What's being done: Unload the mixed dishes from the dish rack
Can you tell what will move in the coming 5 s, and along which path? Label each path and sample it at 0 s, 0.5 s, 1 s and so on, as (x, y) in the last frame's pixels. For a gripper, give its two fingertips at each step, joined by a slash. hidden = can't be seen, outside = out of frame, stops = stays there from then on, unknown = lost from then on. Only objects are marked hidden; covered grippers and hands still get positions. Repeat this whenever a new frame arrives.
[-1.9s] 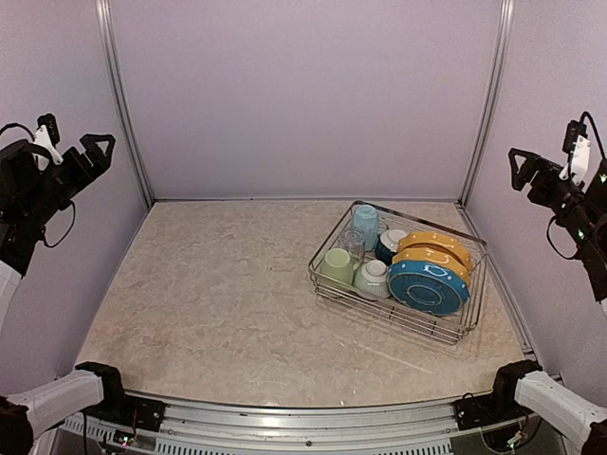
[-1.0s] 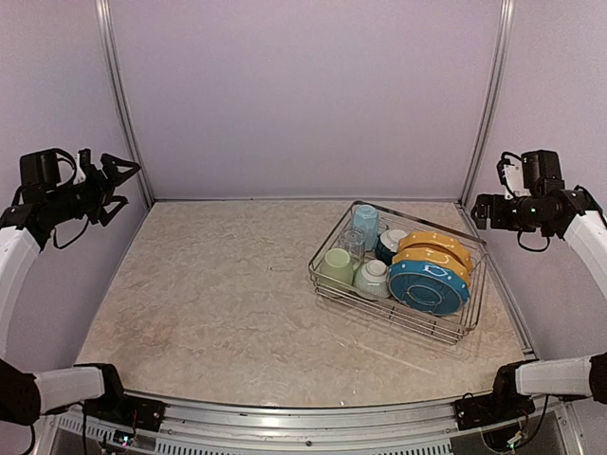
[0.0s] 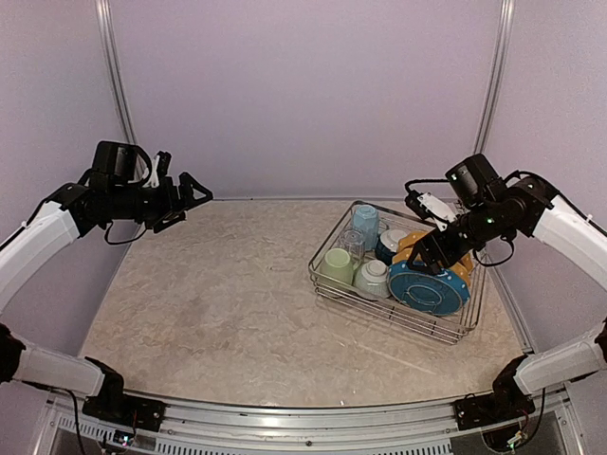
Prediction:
blue polka-dot plate: (428, 287) (428, 287) (428, 287) (428, 287) (427, 289) (427, 288) (422, 277) (421, 260) (398, 230) (352, 224) (326, 219)
robot's left gripper: (185, 214)/(211, 196) (184, 213)/(210, 195) (183, 212)/(209, 194) (181, 211)/(208, 193) (181, 211)/(208, 194) (184, 211)/(210, 194) (184, 211)/(211, 194) (185, 210)/(212, 192) (196, 212)/(220, 190) (220, 214)/(235, 182) (260, 222)/(270, 185)
robot's right gripper: (409, 265)/(430, 250) (405, 272)/(423, 256) (403, 280)/(419, 264) (405, 282)/(416, 269) (407, 282)/(412, 274) (404, 283)/(408, 278) (399, 266)/(402, 260) (409, 255)/(412, 248) (395, 227)/(398, 220) (361, 236)/(361, 225) (334, 234)/(334, 223)

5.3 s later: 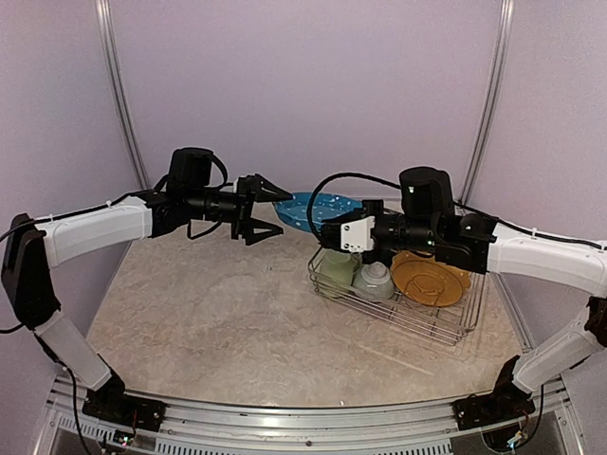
blue polka-dot plate: (319, 212) (315, 211) (295, 209) (240, 207) (185, 206) (178, 217) (184, 232) (186, 238) stops
robot's left gripper: (282, 229)/(290, 197) (288, 219)/(292, 205) (275, 220)/(277, 212) (211, 215)/(213, 207) (160, 217)/(161, 210) (166, 232)/(167, 226) (173, 243)/(175, 233) (163, 262)/(176, 234) (164, 232)/(185, 204) (187, 171)/(210, 149) (165, 179)/(189, 161)
robot's right gripper: (324, 234)/(324, 224) (314, 235)/(314, 225) (310, 241)/(311, 209) (316, 223)/(340, 178) (353, 182)/(394, 166) (389, 174)/(433, 168) (407, 187)/(450, 178) (404, 222)/(446, 209) (410, 250)/(449, 231) (409, 267)/(435, 236) (420, 275)/(433, 252)

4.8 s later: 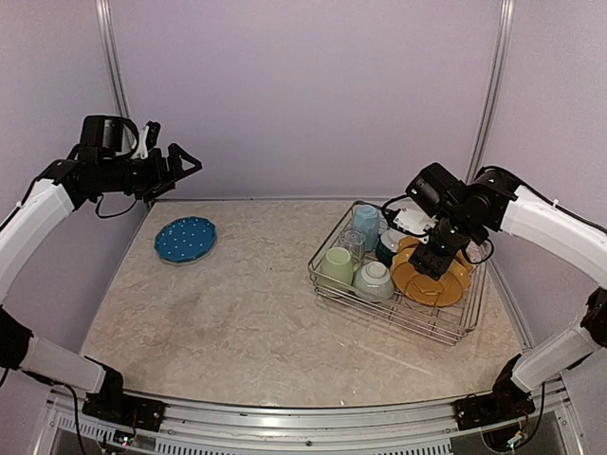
yellow polka-dot plate: (431, 276) (431, 276) (431, 277) (431, 278) (433, 273) (437, 266) (424, 245) (379, 208) (302, 214) (287, 217) (273, 207)
robot's left gripper: (174, 183)/(199, 166) (166, 179)/(189, 160) (166, 176)/(188, 157) (169, 177)/(190, 158) (171, 177)/(191, 158) (173, 179)/(193, 160) (178, 182)/(198, 163) (187, 191)/(206, 170) (208, 197)/(218, 170) (230, 217)/(237, 185) (242, 227)/(247, 203)
robot's right gripper: (418, 270)/(434, 245) (420, 277)/(433, 254) (421, 276)/(428, 260) (421, 276)/(424, 267) (422, 272)/(425, 264) (431, 262)/(434, 254) (434, 241)/(438, 233) (377, 204)/(383, 197) (305, 226)/(306, 215) (283, 230)/(282, 220) (268, 221)/(268, 212)

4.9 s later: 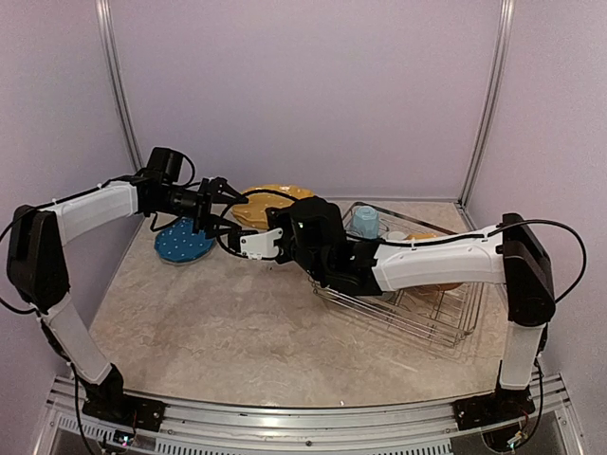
yellow polka-dot plate: (273, 208) (270, 207) (252, 206) (211, 207) (175, 219) (179, 229) (180, 232) (181, 234) stops
robot's left gripper: (241, 228)/(247, 202) (243, 220)/(245, 211) (226, 222)/(228, 215) (181, 218)/(183, 211) (160, 232)/(162, 226) (163, 240)/(165, 234) (165, 244)/(167, 238) (161, 249)/(170, 226) (157, 250)/(173, 223) (166, 213)/(190, 191) (161, 190)/(185, 169)
robot's right gripper: (269, 221)/(269, 211) (266, 222)/(266, 213) (262, 236)/(264, 199) (282, 217)/(303, 175) (354, 188)/(392, 174) (373, 179)/(414, 174) (402, 178)/(443, 170) (398, 214)/(437, 198) (409, 223)/(447, 201) (419, 245)/(451, 217) (427, 255)/(451, 231)

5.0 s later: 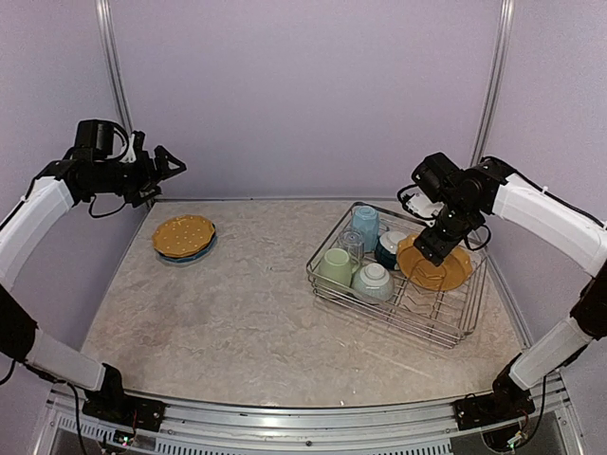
yellow polka-dot plate: (434, 262) (434, 263) (433, 265) (433, 268) (433, 263) (432, 247) (432, 222) (394, 190) (343, 178) (319, 196) (313, 201)
robot's left gripper: (161, 189)/(185, 168) (163, 186)/(185, 163) (164, 185)/(185, 162) (166, 187)/(187, 164) (169, 191)/(190, 168) (173, 195)/(193, 172) (180, 199)/(200, 176) (216, 207)/(228, 175) (256, 202)/(259, 155) (283, 214)/(287, 171) (286, 207)/(290, 179)
robot's right gripper: (427, 256)/(450, 232) (423, 263)/(439, 244) (428, 259)/(433, 250) (428, 261)/(433, 253) (431, 255)/(436, 248) (434, 237)/(440, 231) (438, 221)/(445, 214) (402, 183)/(408, 174) (353, 182)/(358, 171) (329, 203)/(332, 191) (323, 209)/(326, 197)

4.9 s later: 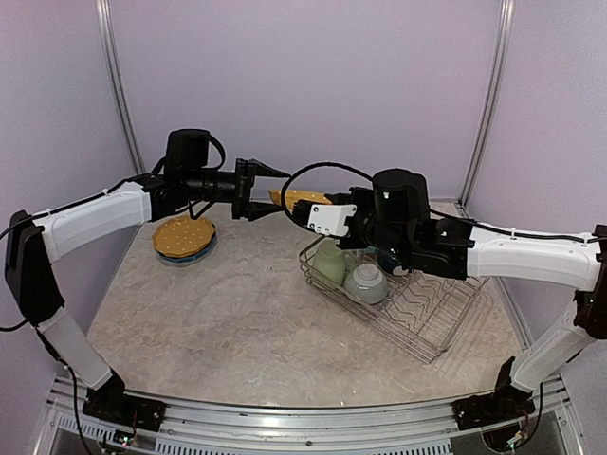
yellow polka-dot plate: (313, 203) (312, 196) (305, 195) (277, 191) (205, 187) (175, 196) (173, 217) (177, 228) (178, 229) (181, 231) (182, 232)
robot's left gripper: (285, 207)/(289, 177) (289, 200)/(291, 183) (285, 199)/(287, 188) (250, 196)/(252, 186) (182, 193)/(184, 184) (152, 201)/(154, 193) (155, 223)/(157, 216) (159, 234)/(161, 227) (158, 235)/(164, 221) (151, 244)/(163, 223) (146, 233)/(163, 211)
robot's right gripper: (324, 209)/(327, 198) (321, 204)/(324, 193) (316, 207)/(323, 184) (309, 216)/(326, 169) (333, 219)/(361, 179) (367, 223)/(404, 199) (368, 214)/(409, 203) (353, 214)/(392, 205) stops

